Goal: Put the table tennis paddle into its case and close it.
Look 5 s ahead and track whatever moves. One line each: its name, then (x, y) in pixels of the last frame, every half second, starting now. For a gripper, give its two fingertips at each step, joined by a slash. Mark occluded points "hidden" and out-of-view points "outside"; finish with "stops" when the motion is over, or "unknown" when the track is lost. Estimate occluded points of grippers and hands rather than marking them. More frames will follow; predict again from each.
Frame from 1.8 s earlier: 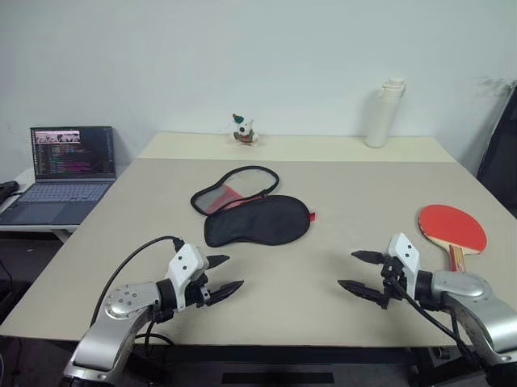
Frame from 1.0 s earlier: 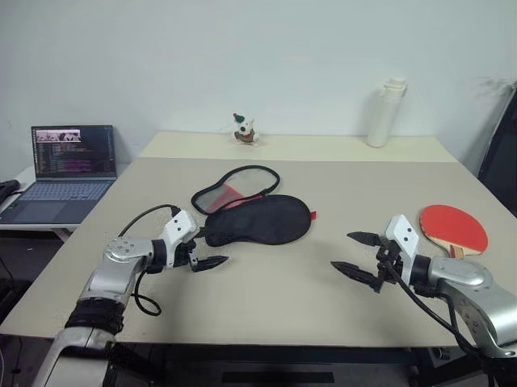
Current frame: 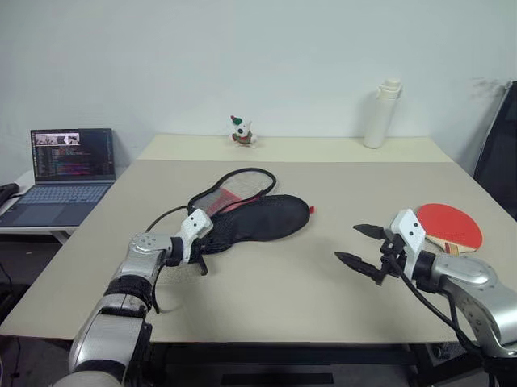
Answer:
red and black paddle case: (246, 209) (281, 213) (286, 219) (288, 222) (288, 222) (288, 221) (287, 220) (296, 223) (307, 228) (317, 233) (320, 234)
left gripper: (225, 240)/(229, 244) (284, 237)/(288, 240) (254, 235)/(263, 245) (235, 231)/(247, 244) (230, 228)/(242, 240) (232, 227)/(244, 239) (235, 230)/(247, 243) (239, 233)/(249, 246) (240, 234)/(250, 247) (241, 235)/(251, 249) (245, 235)/(255, 249)
right gripper: (352, 227)/(334, 252) (363, 229)/(343, 254) (353, 239)/(332, 255) (328, 252)/(307, 260) (302, 255)/(281, 261) (291, 247)/(280, 253) (294, 241)/(288, 245) (315, 240)/(311, 243) (341, 243)/(338, 247) (368, 247)/(365, 250) (378, 237)/(375, 240)

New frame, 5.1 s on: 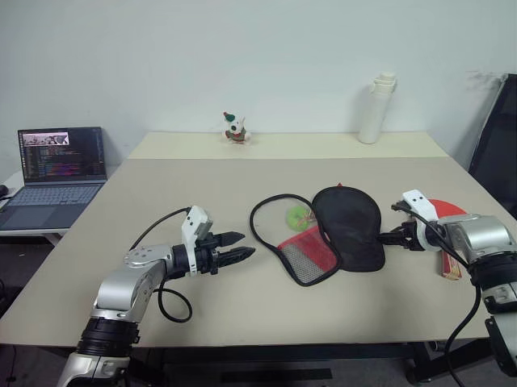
red table tennis paddle: (447, 231) (447, 231) (441, 228) (435, 224) (403, 216) (337, 206) (345, 210) (345, 209) (348, 210) stops
left gripper: (246, 235)/(256, 249) (249, 229)/(258, 245) (250, 227)/(259, 244) (252, 225)/(260, 244) (248, 229)/(257, 248) (250, 232)/(258, 252) (250, 235)/(258, 254) stops
right gripper: (380, 235)/(376, 238) (428, 220)/(405, 226) (432, 228)/(414, 233) (435, 236)/(424, 240) (409, 235)/(400, 238) (347, 228)/(339, 231) (355, 232)/(347, 235) (354, 230)/(346, 234) (355, 230)/(347, 234) (356, 232)/(347, 236) (354, 235)/(344, 238)

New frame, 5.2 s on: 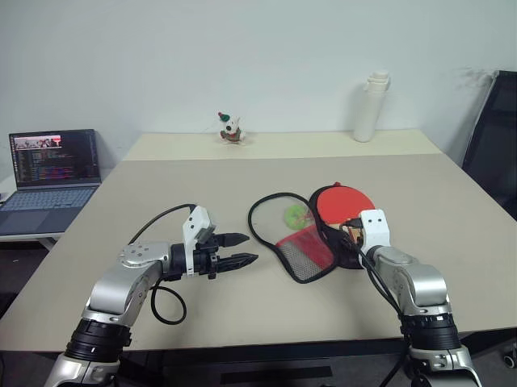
red and black paddle case: (317, 233) (317, 233) (317, 233) (321, 234) (329, 232) (348, 223) (341, 224) (340, 224) (353, 219) (354, 224) (353, 226)
left gripper: (250, 238)/(258, 256) (250, 238)/(258, 256) (249, 237)/(258, 256) (252, 244)/(254, 248) (282, 234)/(283, 237) (314, 200)/(315, 204) (299, 195)/(301, 199) (313, 195)/(314, 198) (359, 185)/(360, 188) (322, 193)/(323, 196) (284, 202)/(286, 205)
right gripper: (353, 235)/(343, 239) (355, 235)/(340, 239) (361, 228)/(337, 234) (360, 216)/(335, 231) (370, 221)/(344, 235) (396, 214)/(370, 229) (404, 220)/(378, 232) (428, 229)/(400, 238) (464, 242)/(431, 251) (431, 226)/(405, 241) (405, 219)/(381, 232)

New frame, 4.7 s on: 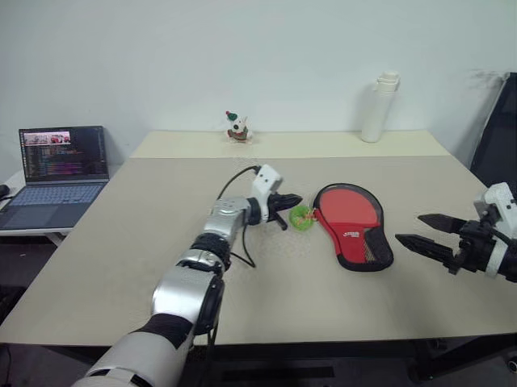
red table tennis paddle: (349, 217) (349, 217) (349, 217) (343, 217) (333, 217) (296, 232) (282, 250) (288, 260) stops
red and black paddle case: (353, 226) (353, 226) (351, 226) (345, 225) (336, 225) (298, 241) (285, 261) (290, 273) stops
green ring zipper charm: (301, 218) (301, 218) (300, 218) (295, 218) (289, 220) (252, 235) (234, 246) (236, 250) stops
left gripper: (301, 197)/(302, 200) (273, 205)/(275, 208) (260, 207)/(262, 210) (258, 207)/(259, 209) (252, 219)/(253, 222) (245, 247)/(245, 251) (241, 265)/(242, 269) (240, 270)/(241, 274) (241, 272)/(242, 276) (239, 260)/(242, 267) (228, 239)/(243, 250)
right gripper: (418, 217)/(394, 235) (396, 220)/(372, 230) (385, 224)/(362, 231) (372, 229)/(356, 234) (354, 232)/(348, 236) (314, 247)/(310, 250) (299, 268)/(295, 271) (305, 281)/(301, 284) (314, 281)/(307, 284) (324, 266)/(308, 272) (321, 249)/(300, 265)

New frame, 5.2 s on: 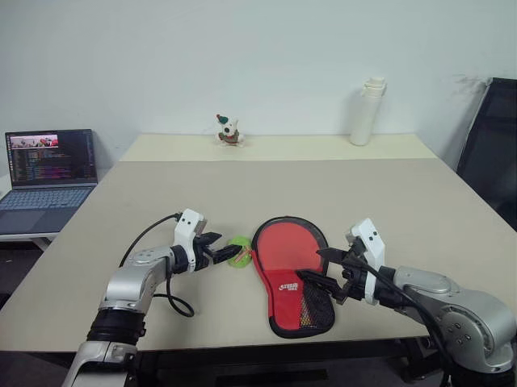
green ring zipper charm: (238, 252) (242, 252) (242, 252) (242, 242) (242, 232) (244, 225) (250, 213) (284, 199) (311, 201) (301, 207) (303, 207)
left gripper: (222, 235)/(243, 247) (232, 237)/(250, 249) (243, 245)/(248, 249) (244, 236)/(248, 240) (244, 227)/(247, 230) (246, 221)/(249, 223) (252, 209)/(254, 212) (283, 200)/(286, 202) (308, 202)/(311, 204) (316, 202)/(314, 216) (308, 175)/(304, 186)
right gripper: (316, 252)/(295, 272) (311, 250)/(291, 273) (293, 233)/(273, 252) (291, 241)/(270, 260) (288, 250)/(267, 268) (288, 253)/(267, 272) (288, 254)/(266, 273) (284, 265)/(262, 289) (287, 272)/(263, 296) (284, 271)/(260, 294) (290, 264)/(266, 285)

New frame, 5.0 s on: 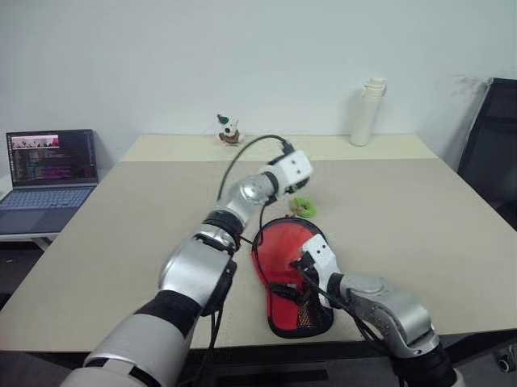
red table tennis paddle: (290, 262) (290, 262) (290, 262) (290, 262) (290, 262) (290, 262) (292, 262) (299, 264) (305, 265) (308, 266) (310, 267)
red and black paddle case: (292, 275) (292, 275) (292, 275) (292, 275) (292, 275) (292, 275) (294, 275) (302, 277) (308, 278) (310, 279) (312, 280)
green ring zipper charm: (303, 207) (303, 207) (303, 207) (303, 207) (302, 207) (300, 207) (312, 208) (343, 219) (374, 235) (375, 262) (376, 290)
left gripper: (308, 175)/(304, 186) (297, 206)/(301, 224) (290, 236)/(298, 257) (287, 241)/(296, 262) (283, 244)/(291, 266) (284, 243)/(293, 266) (295, 237)/(302, 261) (301, 239)/(309, 261) (309, 240)/(317, 263) (314, 241)/(322, 264) (319, 242)/(327, 265)
right gripper: (290, 264)/(266, 285) (313, 233)/(290, 250) (325, 211)/(304, 223) (316, 206)/(299, 213) (304, 206)/(294, 212) (302, 208)/(296, 210) (315, 209)/(309, 211) (350, 221)/(345, 224) (387, 239)/(382, 242) (394, 276)/(383, 279) (402, 314)/(384, 317)

